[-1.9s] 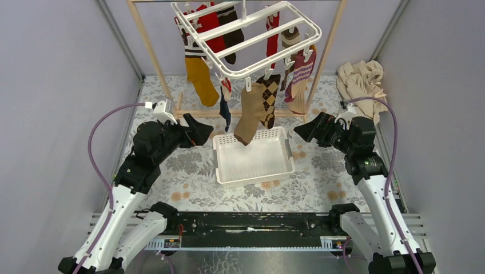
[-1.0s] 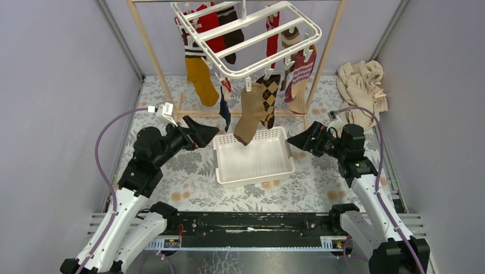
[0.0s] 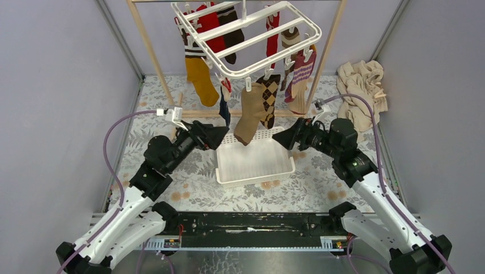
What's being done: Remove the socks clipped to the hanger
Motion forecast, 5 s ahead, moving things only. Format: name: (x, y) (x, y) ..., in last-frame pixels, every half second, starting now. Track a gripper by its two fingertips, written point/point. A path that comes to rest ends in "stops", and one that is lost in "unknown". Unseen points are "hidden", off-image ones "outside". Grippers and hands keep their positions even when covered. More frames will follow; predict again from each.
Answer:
plain brown sock: (249, 114) (249, 114) (249, 114) (249, 114) (249, 114) (249, 114) (249, 114) (256, 113) (266, 113) (270, 118) (272, 120)
robot's left gripper: (214, 125)/(228, 127) (220, 133)/(239, 133) (213, 131)/(234, 129) (210, 130)/(230, 128) (210, 133)/(229, 133) (212, 136)/(231, 137) (214, 137)/(232, 138) (216, 137)/(234, 138) (223, 127)/(240, 133) (230, 118)/(247, 126) (237, 100)/(256, 107)
robot's right gripper: (273, 135)/(285, 134) (267, 148)/(280, 144) (266, 148)/(278, 145) (258, 150)/(269, 145) (251, 142)/(261, 137) (248, 140)/(258, 136) (243, 138)/(251, 135) (246, 138)/(246, 138) (252, 135)/(252, 135) (260, 140)/(260, 140) (270, 140)/(270, 140)

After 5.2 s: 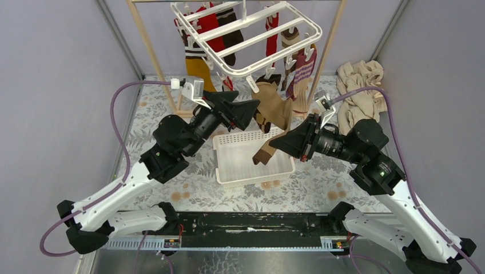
plain brown sock: (273, 120) (272, 120) (272, 121) (272, 121) (273, 121) (273, 121) (273, 122) (273, 123) (271, 140) (263, 153) (255, 153)
robot's left gripper: (239, 92)/(259, 99) (233, 79)/(247, 83) (244, 78)/(254, 83) (248, 76)/(256, 80) (249, 76)/(258, 80) (251, 76)/(259, 79) (251, 74)/(260, 78) (253, 74)/(258, 77) (254, 75)/(257, 77) (243, 75)/(254, 80) (235, 95)/(249, 103)
robot's right gripper: (270, 140)/(270, 140) (269, 141)/(269, 141) (268, 141)/(268, 141) (269, 143)/(269, 143) (268, 144)/(268, 144) (268, 144)/(268, 144) (268, 144)/(268, 144) (268, 145)/(268, 145) (268, 147)/(268, 147) (262, 150)/(262, 150) (251, 149)/(251, 149)

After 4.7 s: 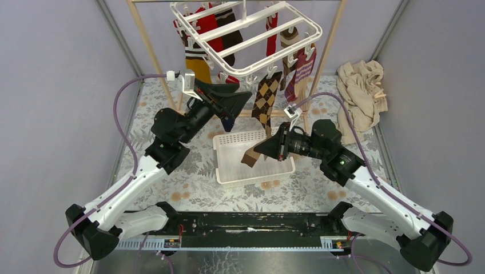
plain brown sock: (257, 152) (252, 154) (248, 156) (247, 157) (247, 157) (249, 156) (254, 156) stops
robot's left gripper: (239, 83)/(250, 90) (232, 108)/(246, 116) (227, 123)/(241, 130) (219, 135)/(235, 139) (217, 140)/(234, 142) (218, 143)/(235, 144) (218, 144)/(236, 145) (213, 143)/(231, 143) (205, 142)/(224, 142) (205, 143)/(224, 142) (210, 143)/(228, 144)
robot's right gripper: (255, 148)/(255, 148) (251, 155)/(251, 155) (251, 163)/(261, 160) (274, 150)/(282, 149) (286, 156)/(293, 155) (284, 159)/(290, 159) (282, 175)/(289, 174) (271, 155)/(279, 154) (264, 137)/(275, 135) (263, 126)/(277, 124) (266, 119)/(271, 118)

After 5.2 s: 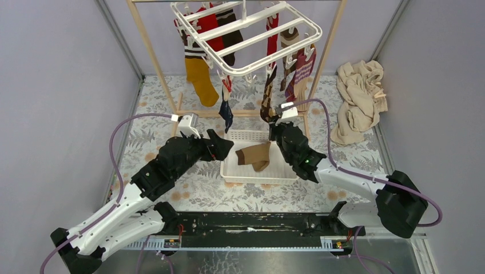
brown argyle sock: (268, 98) (273, 101) (278, 104) (284, 103) (290, 102) (293, 103) (295, 102) (294, 103) (294, 104) (288, 106) (285, 107)
robot's left gripper: (215, 141)/(233, 142) (224, 143)/(240, 145) (228, 141)/(242, 145) (244, 130)/(256, 136) (265, 112)/(285, 117) (259, 89)/(279, 91) (258, 79)/(275, 80) (262, 78)/(280, 79) (261, 76)/(279, 76) (249, 89)/(267, 90) (262, 106)/(279, 111)
robot's right gripper: (270, 118)/(271, 118) (278, 119)/(278, 119) (282, 130)/(282, 130) (292, 128)/(292, 128) (301, 126)/(301, 126) (303, 127)/(303, 127) (304, 127)/(304, 127) (303, 127)/(303, 127) (301, 129)/(301, 129) (295, 132)/(295, 132) (291, 133)/(291, 133)

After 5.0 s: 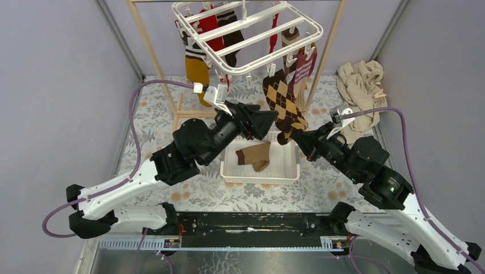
brown argyle sock: (284, 107) (291, 107) (298, 106) (299, 104) (298, 104) (294, 104) (287, 105) (271, 106) (257, 107) (252, 106) (251, 107)
robot's left gripper: (261, 106)/(277, 110) (274, 84)/(298, 88) (269, 74)/(294, 77) (265, 70)/(289, 70) (256, 68)/(280, 68) (249, 70)/(272, 70) (253, 72)/(274, 72) (239, 97)/(258, 100) (233, 123)/(249, 128) (242, 136)/(256, 145) (253, 146)/(268, 157)
robot's right gripper: (291, 133)/(291, 133) (292, 135)/(292, 135) (305, 129)/(305, 129) (309, 131)/(309, 131) (307, 132)/(307, 132) (304, 132)/(304, 132) (302, 133)/(302, 133) (285, 135)/(285, 135) (269, 135)/(269, 135) (257, 136)/(257, 136) (254, 137)/(254, 137)

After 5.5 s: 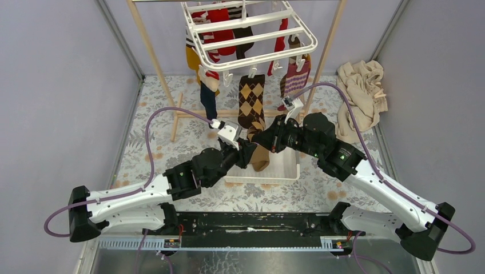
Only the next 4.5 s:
brown argyle sock: (251, 107) (250, 109) (250, 110) (249, 112) (249, 114) (249, 122) (249, 136) (249, 150) (249, 159) (249, 160)
robot's left gripper: (253, 142)/(257, 144) (248, 143)/(250, 145) (250, 145)/(252, 146) (251, 148)/(252, 149) stops
robot's right gripper: (253, 137)/(253, 137) (256, 140)/(263, 136) (266, 125)/(276, 120) (255, 95)/(267, 88) (253, 78)/(265, 72) (250, 73)/(262, 67) (246, 72)/(257, 66) (250, 68)/(254, 66) (247, 71)/(258, 65) (261, 106)/(274, 101)

